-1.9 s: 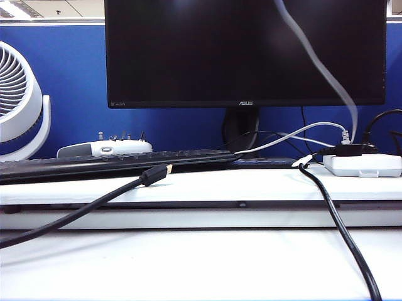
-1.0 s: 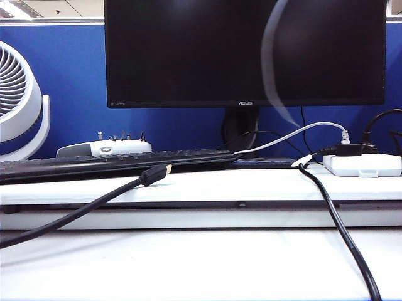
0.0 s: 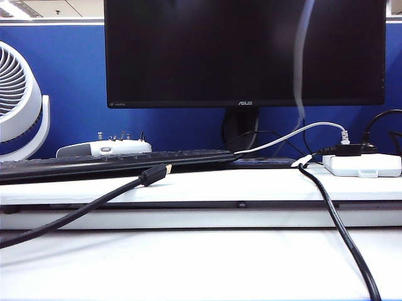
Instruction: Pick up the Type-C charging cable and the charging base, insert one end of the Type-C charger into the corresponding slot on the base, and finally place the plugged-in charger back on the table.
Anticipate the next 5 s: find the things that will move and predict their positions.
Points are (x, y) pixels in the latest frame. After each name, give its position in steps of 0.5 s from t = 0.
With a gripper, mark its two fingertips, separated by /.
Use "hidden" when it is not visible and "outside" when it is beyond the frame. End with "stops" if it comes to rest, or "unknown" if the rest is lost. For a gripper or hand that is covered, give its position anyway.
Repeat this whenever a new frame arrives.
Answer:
white Type-C charging cable: (298, 69) (285, 69) (281, 67) (266, 66) (272, 66) (270, 66) stops

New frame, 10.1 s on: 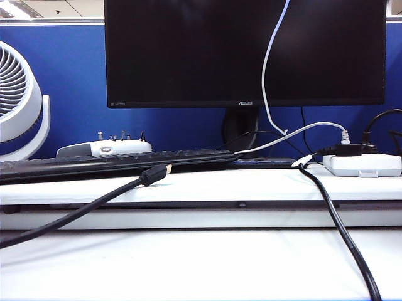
white Type-C charging cable: (263, 73) (267, 73) (272, 70) (279, 68) (254, 74) (246, 82) (244, 98) (247, 113) (270, 117) (285, 108) (276, 126)
white charging base: hidden hidden hidden hidden hidden hidden hidden hidden hidden (188, 42) (197, 105)
robot's left gripper: outside outside outside outside outside outside outside outside outside (186, 55)/(207, 43) (191, 121)/(213, 117)

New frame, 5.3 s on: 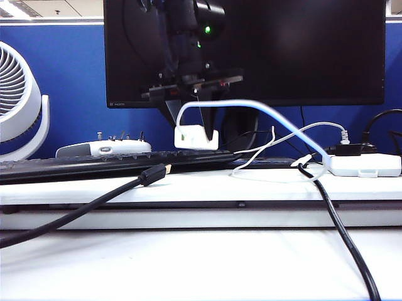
white Type-C charging cable: (270, 141) (266, 157) (264, 173) stops
white charging base: (196, 137) (204, 158) (209, 167) stops
robot's left gripper: (189, 146)/(211, 144) (200, 165)/(222, 163) (191, 164)/(230, 160) (193, 7)/(193, 7) outside outside outside outside (30, 52)/(31, 51) (10, 116)/(11, 116) outside
robot's right gripper: outside outside outside outside outside outside (336, 93)/(337, 93) (356, 165)/(356, 165) (364, 185)/(365, 185) stops

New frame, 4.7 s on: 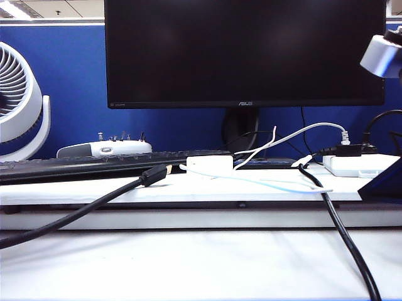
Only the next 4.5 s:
robot's right gripper: (364, 186)/(365, 185) (364, 186)/(365, 186) (364, 186)/(365, 186) (364, 186)/(365, 186) outside outside outside stops

